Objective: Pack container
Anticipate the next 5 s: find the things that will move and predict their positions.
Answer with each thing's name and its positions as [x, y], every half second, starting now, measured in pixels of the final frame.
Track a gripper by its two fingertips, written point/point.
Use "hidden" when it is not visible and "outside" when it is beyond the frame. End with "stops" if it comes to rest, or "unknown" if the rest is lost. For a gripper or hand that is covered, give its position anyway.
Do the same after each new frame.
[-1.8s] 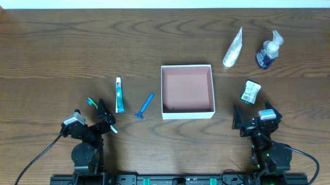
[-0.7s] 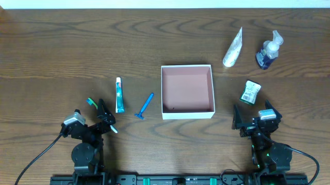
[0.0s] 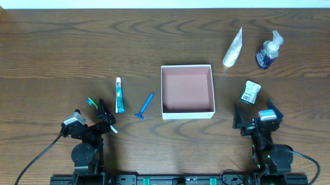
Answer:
white cream tube: [234, 50] [234, 50] [234, 50] [234, 50] [234, 50] [235, 50] [242, 42] [221, 52] [193, 65] [173, 71] [169, 69]
right gripper: [235, 102]/[269, 98] [224, 109]/[251, 96] [226, 77]/[252, 69] [228, 45]/[254, 43] [233, 45]/[249, 44] [237, 44]/[245, 45] [245, 40]/[251, 42] [227, 51]/[233, 55] [194, 63]/[201, 65] [170, 68]/[178, 69] [165, 66]/[173, 66]

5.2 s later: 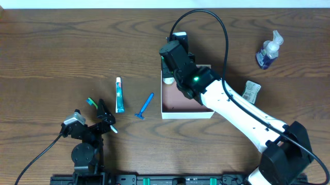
green and white soap packet: [250, 92] [250, 92] [250, 92] [250, 92] [250, 92] [250, 92] [250, 92] [250, 92] [248, 90] [238, 75] [213, 74]
right gripper: [164, 66]/[172, 66] [162, 66]/[173, 66] [198, 66]/[213, 71] [233, 67]/[253, 75] [254, 71]/[275, 82] [240, 82]/[263, 95] [236, 86]/[260, 98] [240, 85]/[259, 95] [241, 84]/[257, 93] [233, 69]/[246, 79] [207, 68]/[215, 85]

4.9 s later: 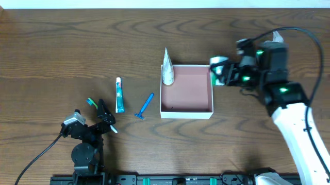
green and white soap packet: [219, 71] [186, 87] [179, 92] [172, 96] stops
right gripper: [213, 65]/[223, 82] [181, 80]/[185, 97] [175, 84]/[178, 100] [169, 88]/[172, 103] [166, 88]/[170, 105] [174, 86]/[179, 105] [235, 64]/[247, 79] [273, 47]/[288, 58] [284, 32]/[298, 43] [273, 35]/[284, 47] [267, 41]/[275, 54]

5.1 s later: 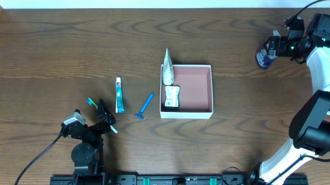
blue pump bottle: [269, 51] [269, 51] [265, 53] [259, 52] [244, 48] [206, 68] [192, 78] [187, 80] [185, 80] stops
right gripper: [266, 43]/[274, 55] [261, 38]/[270, 50] [263, 38]/[269, 48] [263, 36]/[268, 46] [251, 31]/[260, 45] [207, 49]/[218, 62] [189, 61]/[198, 75] [185, 68]/[192, 81] [183, 69]/[190, 82] [178, 69]/[186, 84] [179, 64]/[188, 80]

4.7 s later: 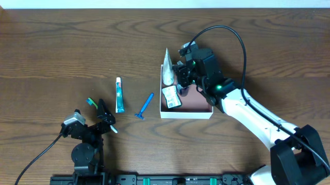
left gripper: [77, 109]/[101, 99] [77, 109]/[101, 99] [77, 109]/[101, 99] [77, 109]/[101, 99] [79, 109]/[103, 100] [84, 106]/[108, 98] [91, 99]/[116, 94] [98, 93]/[123, 90] [103, 92]/[123, 90] [108, 92]/[121, 92] [113, 92]/[120, 93]
right gripper: [175, 69]/[185, 85] [182, 61]/[190, 77] [207, 50]/[212, 66] [251, 55]/[262, 69] [264, 69]/[282, 80] [263, 72]/[281, 83] stops

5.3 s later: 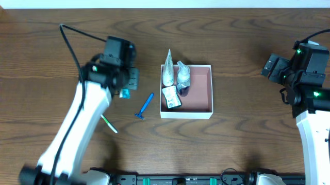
teal toothpaste tube: [126, 81] hidden hidden hidden hidden hidden [194, 95] stops
left gripper: [123, 79]/[130, 80] [172, 89]/[180, 92] [191, 96]/[199, 98] [191, 95]/[198, 97] [190, 94]/[198, 96] [189, 93]/[199, 96] [162, 93]/[175, 97] [116, 101]/[128, 109] [105, 123]/[118, 117] [106, 129]/[118, 121] [102, 125]/[114, 117]

